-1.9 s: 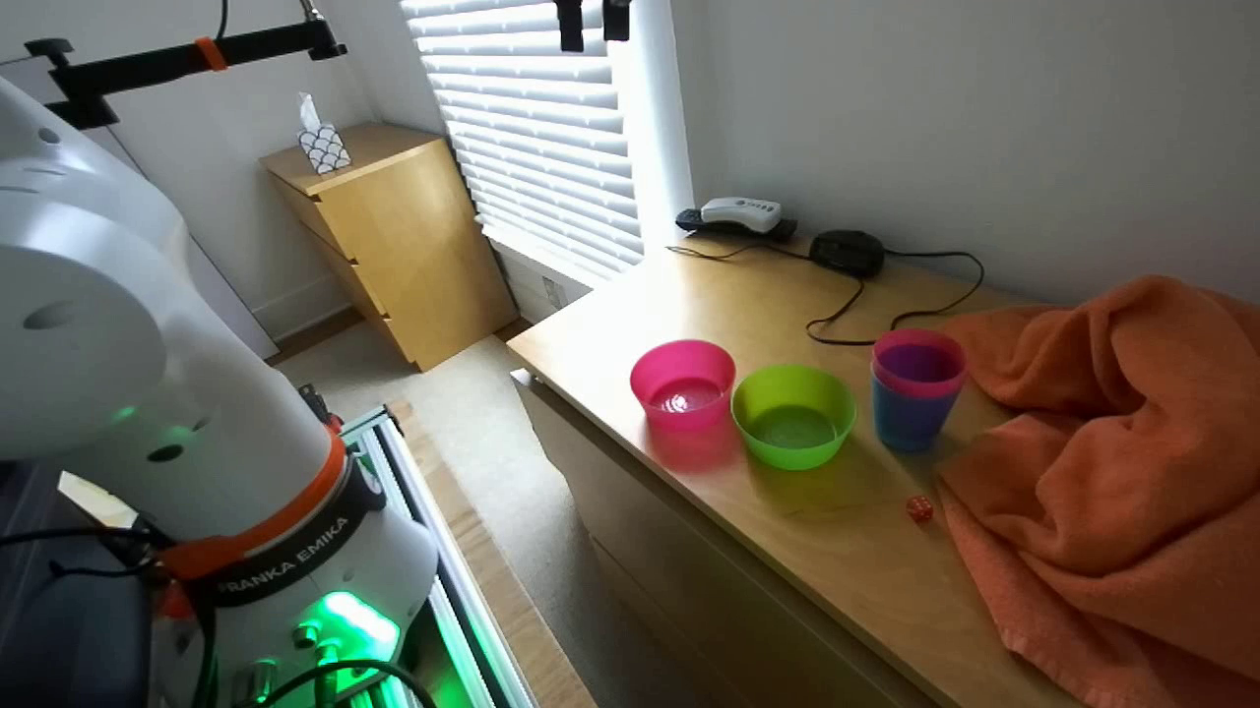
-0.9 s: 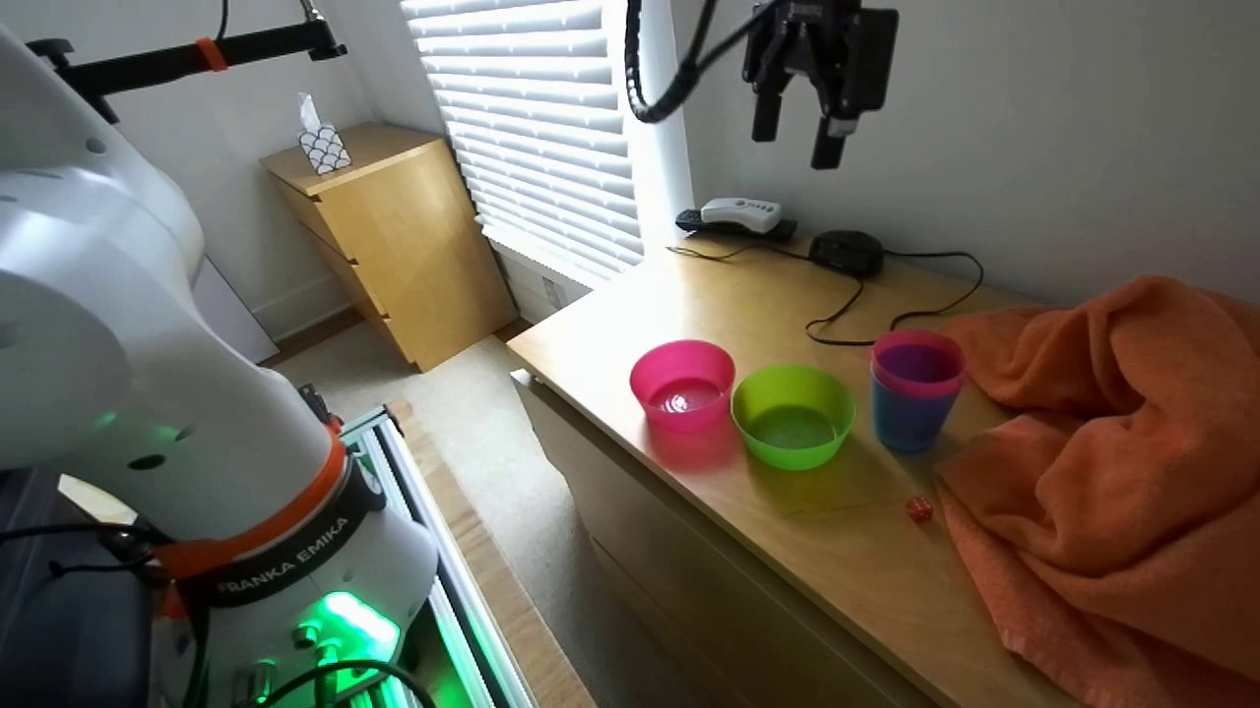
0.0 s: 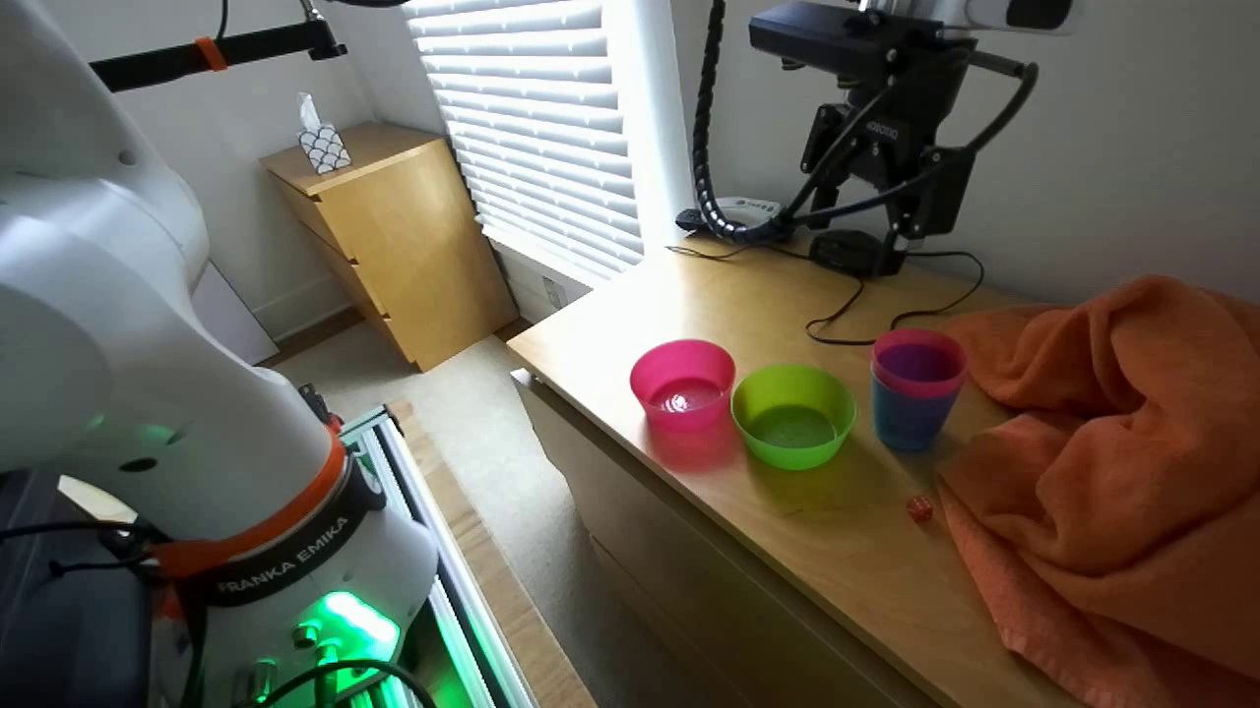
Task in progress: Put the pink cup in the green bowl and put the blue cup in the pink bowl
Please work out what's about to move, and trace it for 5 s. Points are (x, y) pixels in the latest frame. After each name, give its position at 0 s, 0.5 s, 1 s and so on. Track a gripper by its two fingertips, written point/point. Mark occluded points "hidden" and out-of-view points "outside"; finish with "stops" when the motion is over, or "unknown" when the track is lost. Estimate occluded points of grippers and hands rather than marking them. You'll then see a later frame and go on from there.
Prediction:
pink plastic cup: (916, 384) (916, 384) (916, 384) (916, 384) (917, 384) (918, 383) (927, 378) (936, 373) (947, 370) (962, 370) (941, 364)
blue plastic cup: (913, 399) (913, 399) (913, 399) (914, 399) (915, 399) (916, 399) (923, 395) (931, 390) (942, 388) (958, 389) (935, 380)
gripper: (884, 274)/(819, 232) (905, 338)/(834, 293) (901, 356)/(850, 321) (895, 354)/(874, 341) (927, 360)/(863, 320) (915, 366)/(878, 343) (915, 347)/(911, 345) (930, 323)/(926, 321) (921, 344)/(917, 342) (936, 337)/(933, 335) (925, 327)/(923, 324)

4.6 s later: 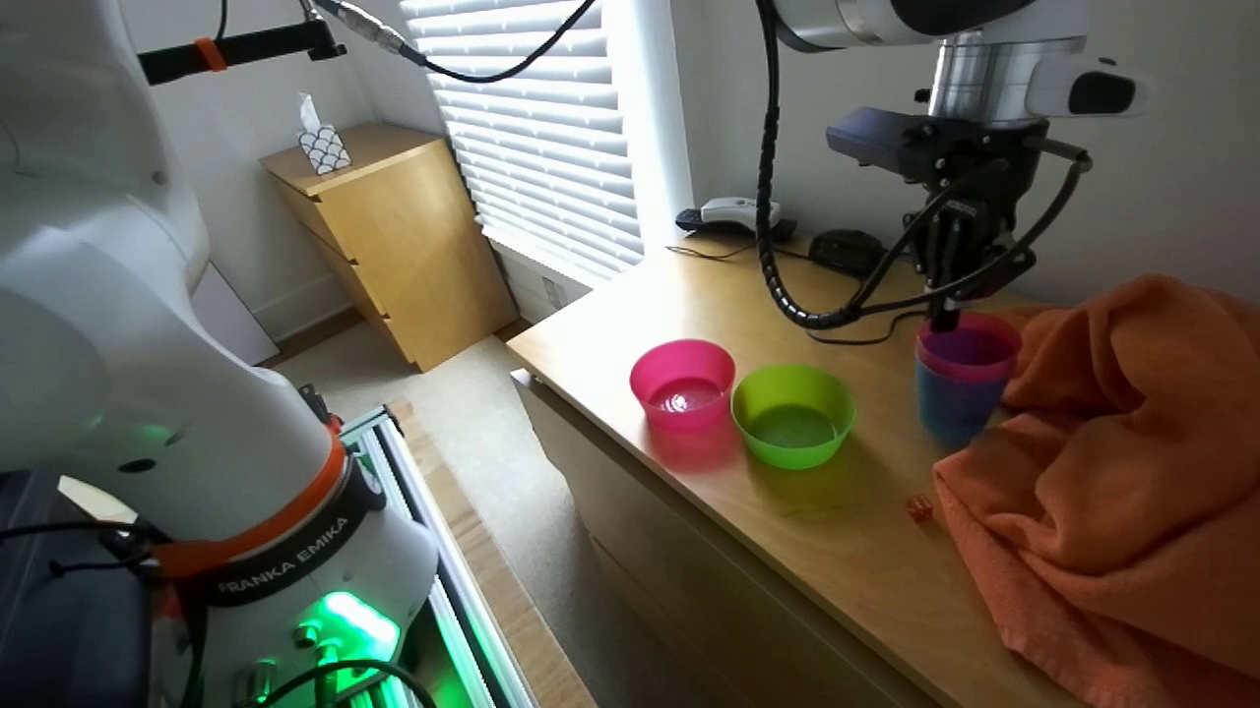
pink plastic cup: (965, 370) (945, 364) (960, 364) (952, 362) (952, 359) (952, 356) (928, 332) (865, 276) (815, 261) (763, 281) (722, 303)
gripper: (937, 333)/(935, 331) (928, 326)/(926, 324) (943, 325)/(941, 323) (933, 326)/(931, 324) (930, 319)/(929, 317) (935, 320)/(934, 318) (950, 283)/(949, 281) (854, 226)/(853, 224) (818, 221)/(816, 219) (728, 249)/(726, 248) (710, 266)/(708, 265)

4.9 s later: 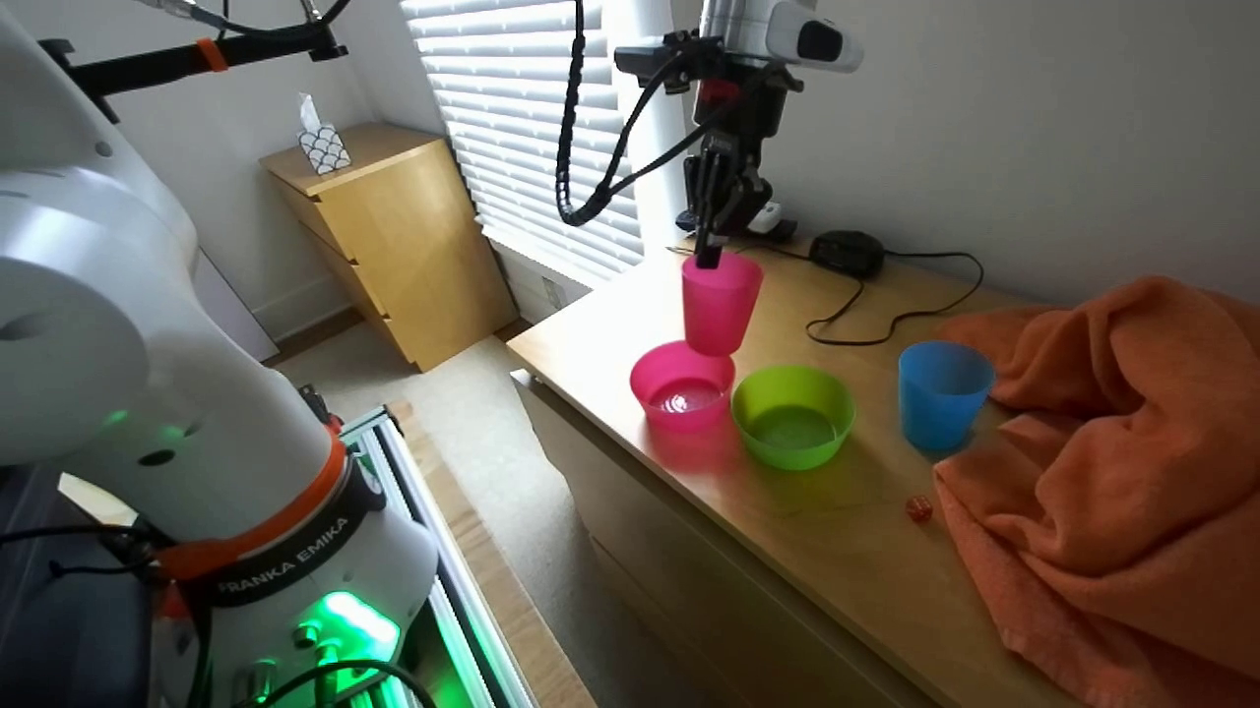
pink plastic cup: (721, 303) (731, 305) (791, 342) (798, 364) (801, 382) stops
blue plastic cup: (943, 395) (943, 395) (943, 395) (943, 395) (943, 395) (943, 395) (943, 395) (943, 395) (937, 388) (929, 377) (921, 365)
gripper: (707, 269)/(705, 268) (715, 269)/(713, 268) (772, 308)/(770, 307) (791, 339)/(789, 337) (785, 347)/(783, 346) (797, 354)/(780, 340) (855, 306)/(816, 272) (917, 351)/(890, 296) (947, 419)/(930, 352) (930, 428)/(922, 380) (917, 388)/(916, 379)

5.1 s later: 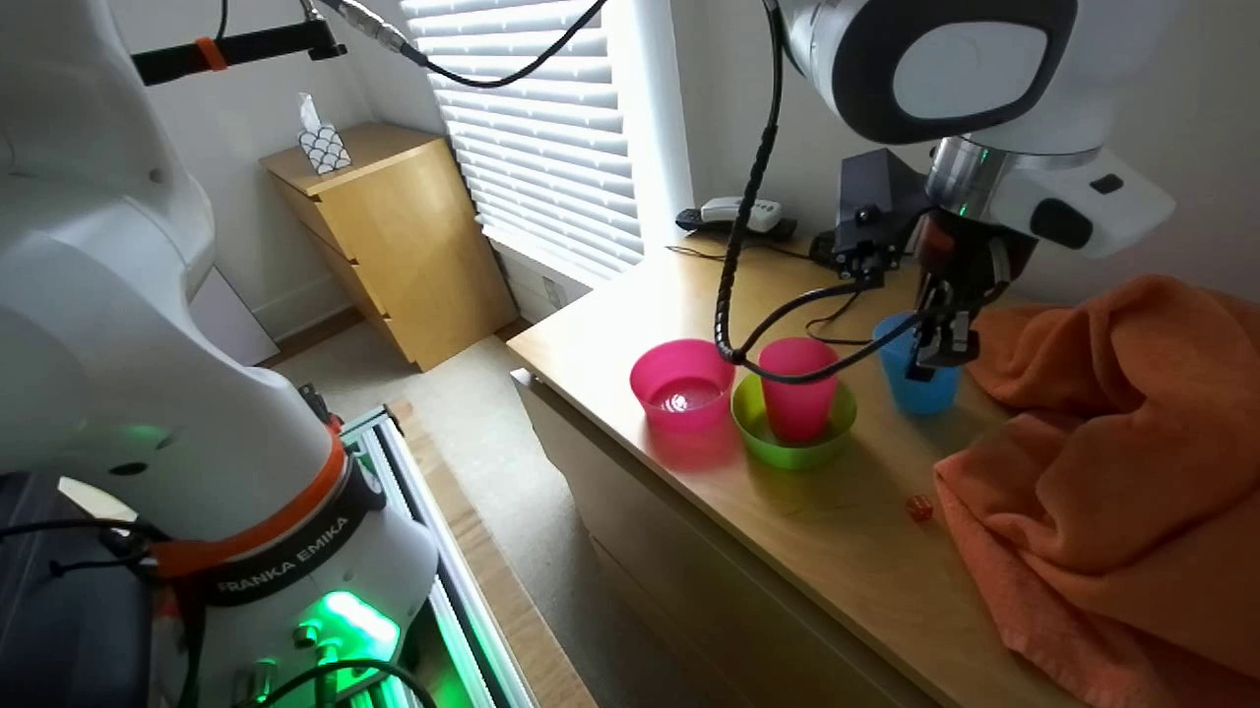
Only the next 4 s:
blue plastic cup: (919, 364) (852, 277) (746, 248) (669, 281) (671, 344) (690, 348) (683, 344) (685, 356) (687, 364)
gripper: (916, 381)/(915, 376) (876, 293)/(875, 290) (747, 246)/(745, 244) (685, 282)/(683, 280) (702, 341)/(698, 340) (718, 347)/(714, 346) (709, 343)/(706, 342) (714, 357)/(710, 356) (736, 359)/(700, 347)

